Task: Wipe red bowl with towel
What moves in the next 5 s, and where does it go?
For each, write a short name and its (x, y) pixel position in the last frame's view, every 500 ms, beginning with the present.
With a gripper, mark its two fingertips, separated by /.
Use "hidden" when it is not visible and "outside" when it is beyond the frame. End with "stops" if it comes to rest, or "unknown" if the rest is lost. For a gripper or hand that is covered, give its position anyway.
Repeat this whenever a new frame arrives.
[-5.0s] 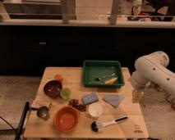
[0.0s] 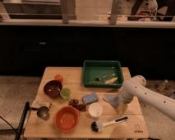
blue-grey towel: (114, 100) (114, 100) (115, 100) (115, 101) (116, 101) (116, 101) (116, 101) (117, 102) (117, 102) stops
robot's right gripper: (122, 115)/(119, 98) (123, 115)/(120, 98) (123, 114)/(121, 100) (124, 115)/(121, 100) (125, 115)/(122, 99) (125, 113)/(123, 102) (126, 113)/(124, 103) (128, 109)/(127, 105) (130, 106)/(130, 105) (132, 105)/(131, 103) (131, 105)/(130, 103)

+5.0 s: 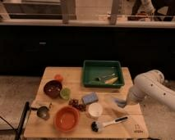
blue-grey towel: (118, 102) (115, 105) (111, 107) (108, 110) (104, 112) (101, 114) (97, 117) (94, 119) (90, 121) (87, 124) (83, 126)
robot's right gripper: (131, 105)/(130, 103) (129, 105)/(129, 104) (127, 107)/(126, 105) (123, 109)/(122, 107) (120, 111)/(118, 107) (117, 115)/(114, 107) (114, 115)/(110, 108) (109, 116)/(107, 112) (105, 118)/(103, 114) (100, 121)/(98, 117) (96, 124)/(94, 121)

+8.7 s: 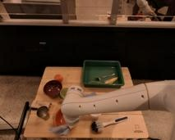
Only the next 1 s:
blue-grey towel: (60, 130) (63, 126) (66, 121)
robot's right gripper: (72, 128)/(70, 125) (74, 127)/(73, 124) (79, 123)/(77, 119)

